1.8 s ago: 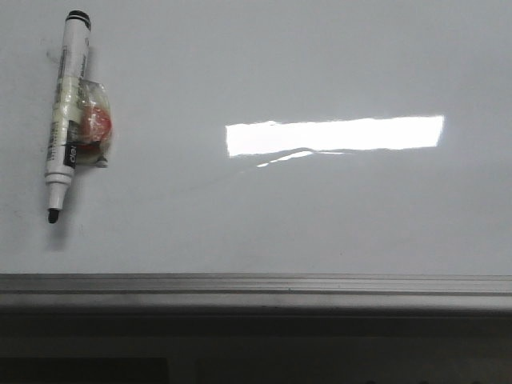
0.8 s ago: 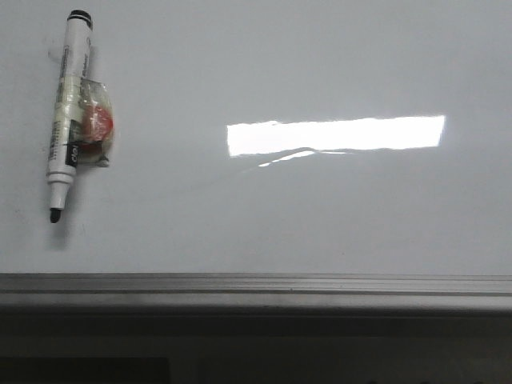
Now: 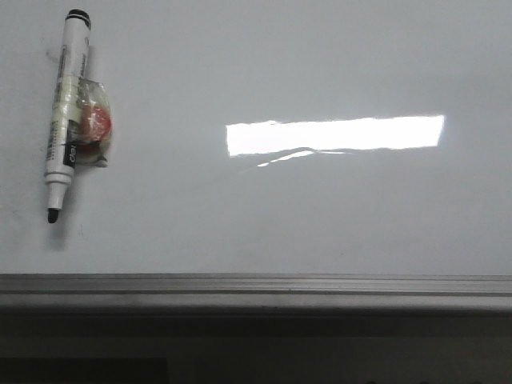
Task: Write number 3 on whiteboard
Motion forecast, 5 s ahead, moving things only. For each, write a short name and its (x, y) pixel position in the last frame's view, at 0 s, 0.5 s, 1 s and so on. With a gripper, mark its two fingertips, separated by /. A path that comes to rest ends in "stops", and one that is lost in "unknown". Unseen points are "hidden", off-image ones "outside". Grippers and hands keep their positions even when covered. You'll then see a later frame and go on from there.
black whiteboard marker with taped red magnet: (72, 117) (72, 117) (72, 117) (72, 117) (72, 117) (82, 116) (108, 110) (179, 92) (187, 106) (186, 105) (196, 95)
left gripper: outside outside outside (33, 133)/(4, 124) (74, 151)/(46, 146) (88, 162)/(64, 157) (102, 167)/(83, 156) (147, 167)/(128, 131) (153, 178)/(137, 134) (156, 179)/(141, 134) (102, 89)/(68, 26)
right gripper: outside outside outside outside outside outside outside (432, 84)/(456, 87) (190, 84)/(229, 83) (174, 75)/(211, 78) (190, 51)/(224, 53)

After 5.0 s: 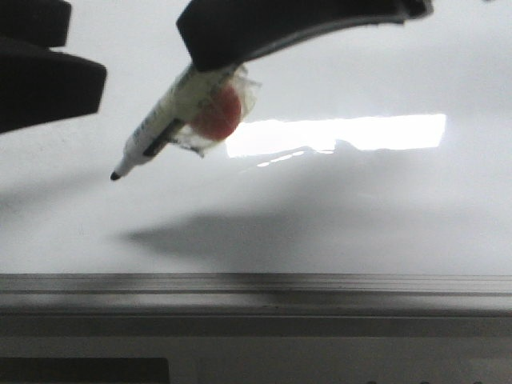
black whiteboard marker with taped red magnet: (196, 95) (246, 0) (246, 0) (294, 0) (282, 34) (262, 115) (225, 62) (191, 62) (181, 67) (136, 96) (91, 125)
left gripper: (102, 89)/(68, 26) (34, 36)/(2, 0) (18, 18)/(0, 0) (18, 16)/(0, 0) (18, 16)/(0, 0) (18, 16)/(0, 0) (78, 79)/(41, 31) (165, 146)/(133, 98) (170, 139)/(138, 103) (136, 151)/(76, 87) (102, 163)/(14, 72)
right gripper: (190, 51)/(224, 53) outside outside outside outside (255, 75)/(288, 77) (218, 18)/(254, 18) (183, 12)/(221, 13) (181, 12)/(219, 13) outside outside

